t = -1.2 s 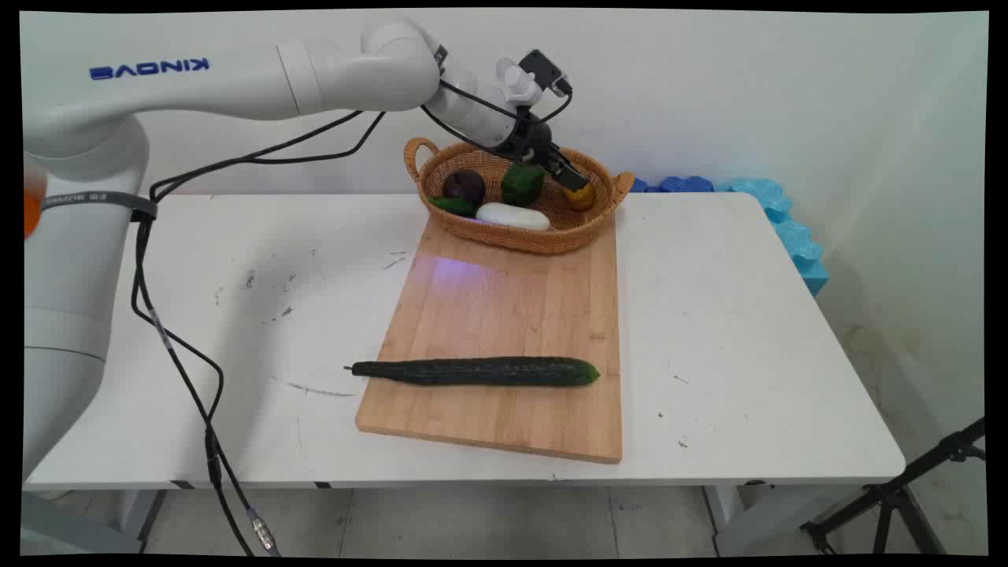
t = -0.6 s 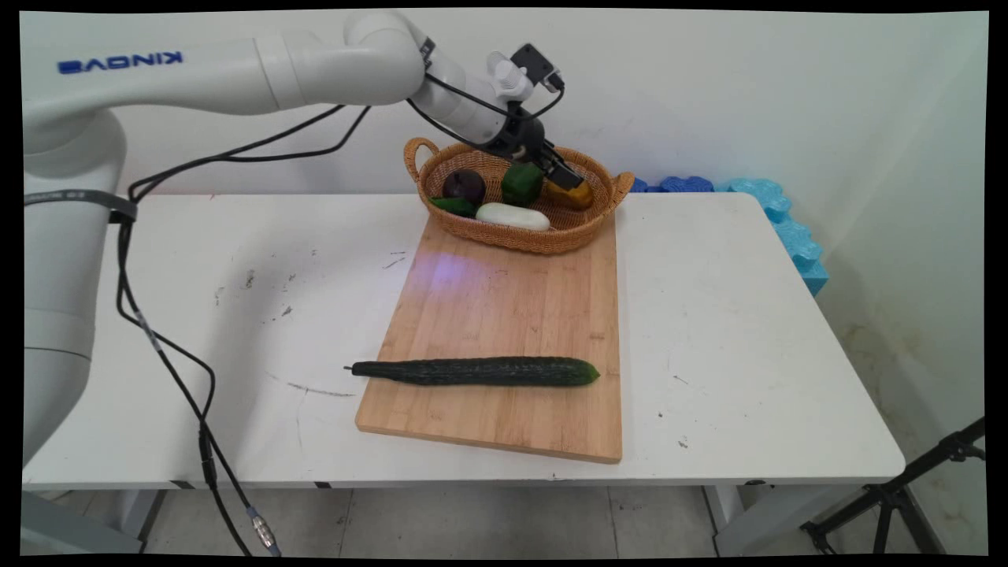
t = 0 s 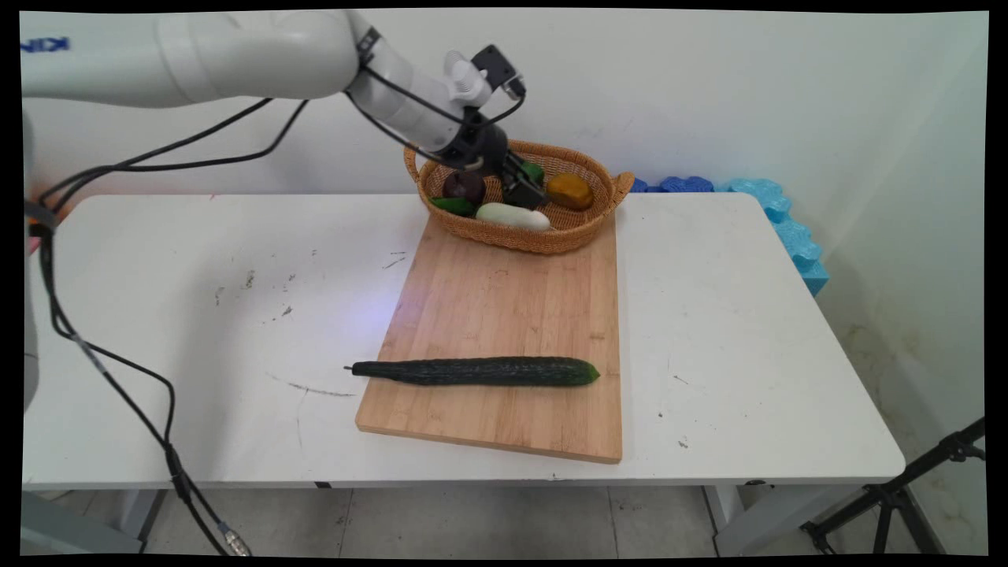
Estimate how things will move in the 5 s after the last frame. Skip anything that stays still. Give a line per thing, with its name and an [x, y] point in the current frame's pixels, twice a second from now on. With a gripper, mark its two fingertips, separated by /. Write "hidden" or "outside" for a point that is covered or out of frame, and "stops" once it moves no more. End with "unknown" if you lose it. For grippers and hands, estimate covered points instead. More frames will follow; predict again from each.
long green cucumber: [477, 372] [477, 372] [477, 372] [477, 372] [477, 373] [480, 363] [484, 335] [488, 262] [488, 196] [494, 170] [501, 170]
black robot gripper: [537, 209]/[543, 195] [512, 259]/[497, 216] [484, 326]/[472, 276] [475, 362]/[469, 317] [469, 393]/[468, 354] [471, 378]/[470, 350] [475, 348]/[473, 323] [477, 275]/[476, 250] [475, 210]/[478, 183] [475, 185]/[484, 160] [477, 181]/[493, 158]

